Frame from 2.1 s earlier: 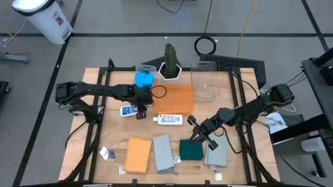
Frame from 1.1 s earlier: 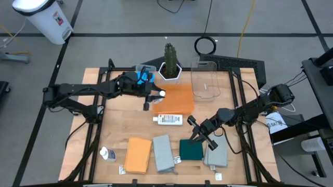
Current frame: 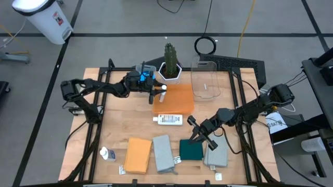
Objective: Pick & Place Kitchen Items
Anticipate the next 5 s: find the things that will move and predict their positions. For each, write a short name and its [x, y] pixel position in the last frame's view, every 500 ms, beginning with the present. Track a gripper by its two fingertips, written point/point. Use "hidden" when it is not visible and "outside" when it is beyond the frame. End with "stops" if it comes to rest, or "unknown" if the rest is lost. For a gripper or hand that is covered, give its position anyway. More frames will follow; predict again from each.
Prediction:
white bottle with printed label: [169, 119] [169, 119] [169, 119] [169, 119] [169, 119] [169, 120] [170, 121] [169, 121] [172, 122] [174, 122] [174, 125]
robot's left gripper: [167, 86]/[167, 90] [165, 81]/[167, 87] [164, 78]/[166, 86] [159, 87]/[159, 97] [157, 97]/[156, 107] stops
robot's right gripper: [187, 143]/[187, 143] [187, 143]/[187, 143] [187, 143]/[187, 143] [177, 129]/[177, 128] [174, 121]/[174, 121] [177, 125]/[177, 125] [181, 122]/[181, 122] [176, 119]/[176, 119] [187, 126]/[187, 126] [179, 117]/[179, 117] [182, 124]/[182, 124]

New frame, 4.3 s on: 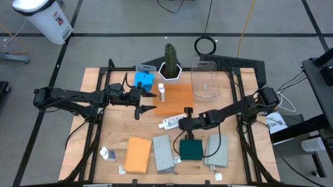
white bottle with printed label: [173, 122] [174, 123] [174, 130] [176, 128] [179, 126] [179, 126] [181, 125] [182, 124] [183, 123] [184, 122] [176, 110]
robot's right gripper: [179, 124]/[179, 124] [179, 119]/[179, 119] [180, 122]/[180, 122] [179, 135]/[179, 135] [190, 132]/[190, 132] [170, 132]/[170, 129] [165, 132]/[164, 124] [167, 128]/[166, 123] [168, 127]/[168, 124] [166, 127]/[166, 124] [163, 108]/[163, 105]

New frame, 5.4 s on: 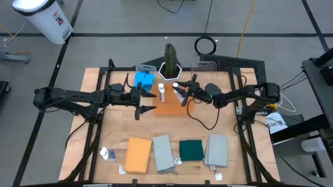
robot's left gripper: [157, 96]/[156, 107] [157, 95]/[157, 106] [156, 95]/[156, 106] [156, 96]/[156, 106] [156, 96]/[156, 106] [156, 96]/[156, 106] [156, 96]/[156, 106] [156, 96]/[156, 106] [156, 96]/[156, 106] [156, 99]/[156, 108] [131, 126]/[128, 136]
robot's right gripper: [173, 86]/[175, 83] [170, 88]/[171, 86] [169, 91]/[171, 87] [169, 91]/[170, 88] [170, 92]/[171, 88] [173, 92]/[174, 88] [174, 91]/[176, 86] [176, 98]/[179, 90] [189, 114]/[189, 106] [195, 120]/[195, 112] [196, 119]/[195, 112]

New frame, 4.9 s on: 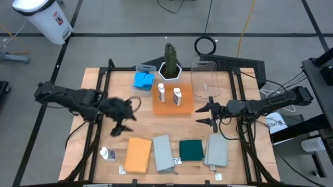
white bottle with blue label: [108, 154] [108, 154] [108, 154] [108, 154] [110, 155] [114, 150] [126, 134] [144, 115] [153, 106] [156, 104] [159, 101]
robot's left gripper: [136, 120]/[133, 131] [113, 138]/[112, 148] [106, 143]/[105, 153] [104, 146]/[104, 157] [106, 151]/[106, 155] [111, 144]/[111, 149] [121, 128]/[120, 132] [137, 108]/[137, 113] [152, 97]/[152, 101] [155, 96]/[155, 99] [156, 95]/[157, 101]

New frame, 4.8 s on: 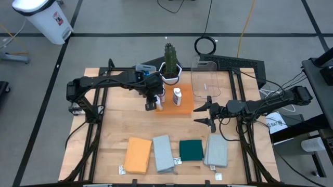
robot's left gripper: [156, 96]/[156, 100] [156, 94]/[157, 101] [151, 90]/[151, 97] [127, 79]/[127, 87] [122, 88]/[122, 96] [126, 96]/[126, 103] [124, 100]/[124, 108] [126, 100]/[125, 107] [130, 108]/[129, 112] [140, 134]/[136, 141] [140, 135]/[138, 145]

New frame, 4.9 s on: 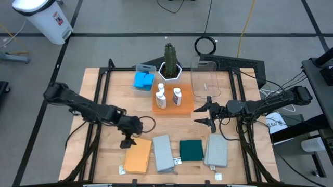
orange sponge pad: [138, 155] [138, 155] [138, 154] [138, 154] [145, 139] [152, 132] [156, 128] [157, 127] [157, 127] [157, 126] [160, 118]
robot's left gripper: [139, 135]/[136, 145] [140, 136]/[138, 145] [138, 141]/[136, 149] [138, 140]/[137, 140] [143, 125]/[143, 125] [149, 121]/[149, 121] [151, 116]/[151, 116] [151, 117]/[151, 117] [151, 118]/[151, 118] [154, 120]/[154, 122] [141, 112]/[140, 115]
robot's right gripper: [194, 119]/[193, 112] [194, 119]/[193, 112] [194, 119]/[193, 112] [194, 119]/[193, 112] [194, 119]/[193, 111] [187, 118]/[186, 111] [167, 120]/[167, 108] [157, 123]/[157, 111] [156, 121]/[156, 112] [157, 120]/[157, 119] [164, 117]/[164, 117]

